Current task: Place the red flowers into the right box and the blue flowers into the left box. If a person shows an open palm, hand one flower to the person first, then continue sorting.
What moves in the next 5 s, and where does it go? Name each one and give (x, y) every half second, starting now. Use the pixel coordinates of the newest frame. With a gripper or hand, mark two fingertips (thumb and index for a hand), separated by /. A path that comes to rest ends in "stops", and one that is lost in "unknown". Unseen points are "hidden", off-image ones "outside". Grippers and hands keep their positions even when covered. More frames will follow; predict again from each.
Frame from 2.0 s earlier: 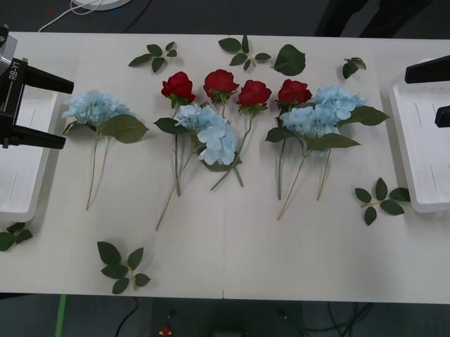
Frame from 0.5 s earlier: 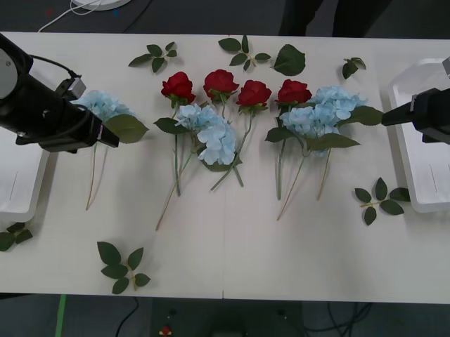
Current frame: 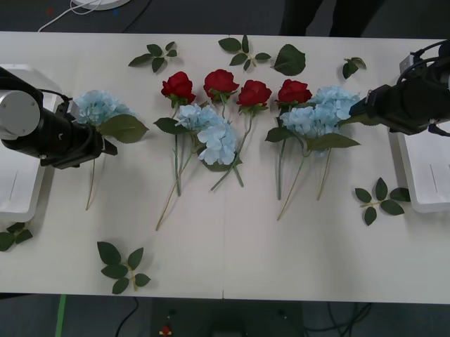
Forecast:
blue hydrangea: (337, 125) (337, 125) (337, 125) (336, 124) (335, 124) (334, 122) (334, 118) (340, 111) (347, 99) (356, 98) (361, 134)
human hand: outside (257, 0)/(213, 29) (261, 5)/(211, 36) (266, 10)/(210, 42) (270, 12)/(210, 46) (271, 12)/(211, 46) (271, 11)/(211, 45) stops
robot's right gripper: (354, 112)/(389, 127) (345, 120)/(381, 132) (328, 130)/(363, 140) (320, 127)/(348, 136) (317, 126)/(342, 136) (327, 121)/(334, 123) (331, 122)/(331, 122) (345, 114)/(345, 114) (357, 91)/(357, 92) (365, 88)/(369, 89) (354, 98)/(388, 105)

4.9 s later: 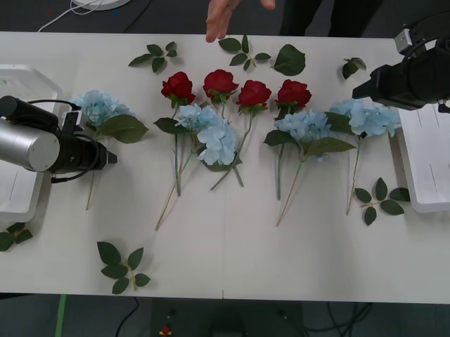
blue hydrangea: (361, 135) (358, 133) (356, 132) (356, 132) (354, 132) (355, 126) (357, 98) (384, 54) (387, 19) (363, 10) (342, 9)
human hand: (269, 9)/(210, 41) (269, 11)/(210, 43) (269, 11)/(210, 44) (270, 10)/(210, 42) (271, 9)/(212, 42) (271, 9)/(212, 42) (271, 10)/(212, 43) (270, 12)/(210, 44) (270, 15)/(212, 47) (282, 21)/(231, 50) (300, 28)/(261, 51)
robot's right gripper: (356, 94)/(384, 101) (347, 129)/(381, 134) (349, 155)/(381, 161) (345, 155)/(377, 161) (340, 148)/(361, 152) (351, 150)/(351, 150) (349, 131)/(349, 131) (374, 67)/(375, 67) (381, 21)/(381, 21) outside outside

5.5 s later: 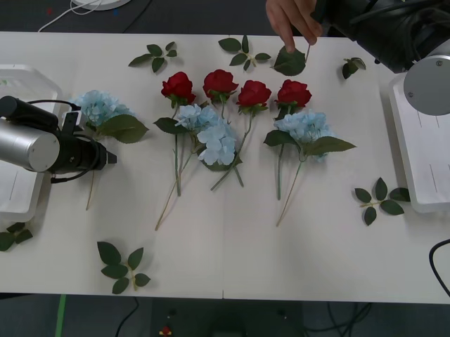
blue hydrangea: (103, 131) (103, 131) (103, 131) (101, 131) (98, 120) (35, 55) (2, 54) (0, 103) (6, 123) (8, 128) (7, 127)
blue hydrangea: (306, 148) (306, 148) (306, 148) (306, 148) (306, 148) (306, 148) (306, 148) (306, 148) (306, 149) (312, 133) (320, 106)
robot's left gripper: (114, 159)/(81, 162) (114, 159)/(81, 162) (109, 160)/(85, 162) (97, 161)/(97, 161) (100, 149)/(100, 149) (34, 91)/(34, 91) outside outside outside (6, 153)/outside (27, 115)/(1, 118)
robot's right gripper: outside outside (294, 16)/outside (327, 71)/(363, 72) (336, 141)/(371, 154) (314, 158)/(350, 174) (295, 151)/(330, 165) (281, 158)/(316, 168) (290, 162)/(307, 167) (298, 164)/(298, 164) (297, 144)/(298, 144)

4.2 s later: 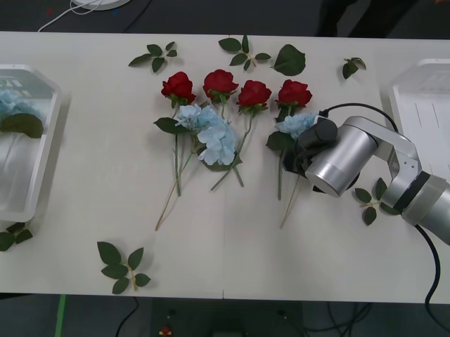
blue hydrangea: (307, 150) (315, 122) (323, 95) (319, 63) (279, 63) (247, 58) (217, 53) (210, 51) (210, 50) (210, 49) (209, 46)
robot's left gripper: outside (20, 149)/outside (33, 102)/(10, 105) (110, 87)/(81, 86) (132, 82)/(109, 79) (116, 85)/(120, 67) (140, 133)/(158, 110) (211, 138)/(216, 118) (226, 143)/(231, 122) (239, 143)/(240, 131) (240, 134)/(240, 134)
robot's right gripper: (296, 163)/(302, 165) (294, 159)/(294, 159) (310, 121)/(310, 121) (318, 58)/(318, 58) (264, 82)/(264, 82) (235, 50)/(236, 49) (205, 67)/(206, 67) (198, 68)/(198, 68) stops

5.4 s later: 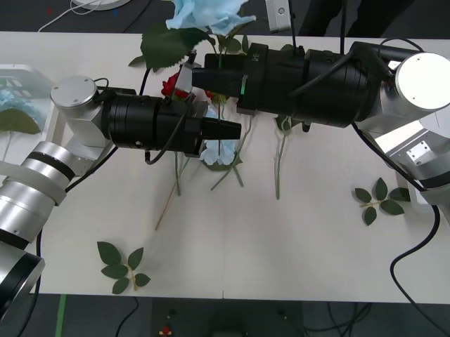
blue hydrangea: (209, 36) (210, 25) (107, 12) (28, 6) hidden hidden hidden hidden hidden hidden hidden
red rose: (289, 122) (289, 122) (289, 122) (289, 122) (289, 122) (289, 122) (289, 122) (289, 122) (297, 108) (305, 94) (307, 70)
human hand: outside outside outside outside outside outside (214, 0)/(174, 23) (254, 24)/(192, 60) (253, 30)/(194, 66) (253, 36)/(196, 72) (253, 42)/(201, 76)
robot's left gripper: (241, 131)/(241, 131) (238, 123)/(238, 123) (156, 91)/(156, 91) (1, 76)/(1, 76) outside outside outside outside stops
robot's right gripper: (192, 70)/(203, 58) (189, 74)/(206, 55) (220, 85)/(241, 73) (265, 107)/(297, 114) (277, 104)/(313, 116) (276, 113)/(310, 123) (274, 123)/(307, 132) (277, 127)/(292, 130) (284, 128)/(284, 128) (286, 109)/(286, 109) (320, 68)/(320, 68)

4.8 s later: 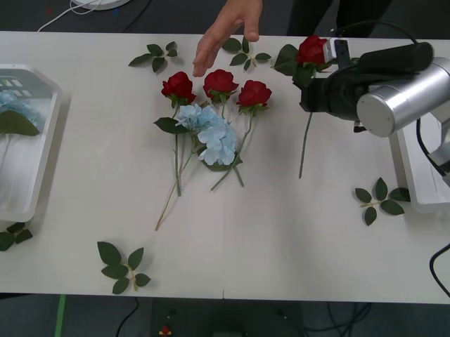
red rose: (310, 86) (302, 46) (297, 22) hidden hidden hidden hidden hidden hidden hidden hidden
human hand: (252, 40)/(198, 75) (255, 46)/(207, 77) (257, 49)/(212, 78) outside outside outside outside outside outside outside outside
robot's left gripper: outside outside outside outside outside outside outside outside outside outside (94, 80)/(73, 71)
robot's right gripper: (310, 92)/(310, 92) (314, 41)/(314, 41) outside outside outside outside (271, 85)/(307, 84) (263, 116)/(298, 128) (240, 112)/(272, 126) (244, 114)/(277, 125) (237, 119)/(270, 127)

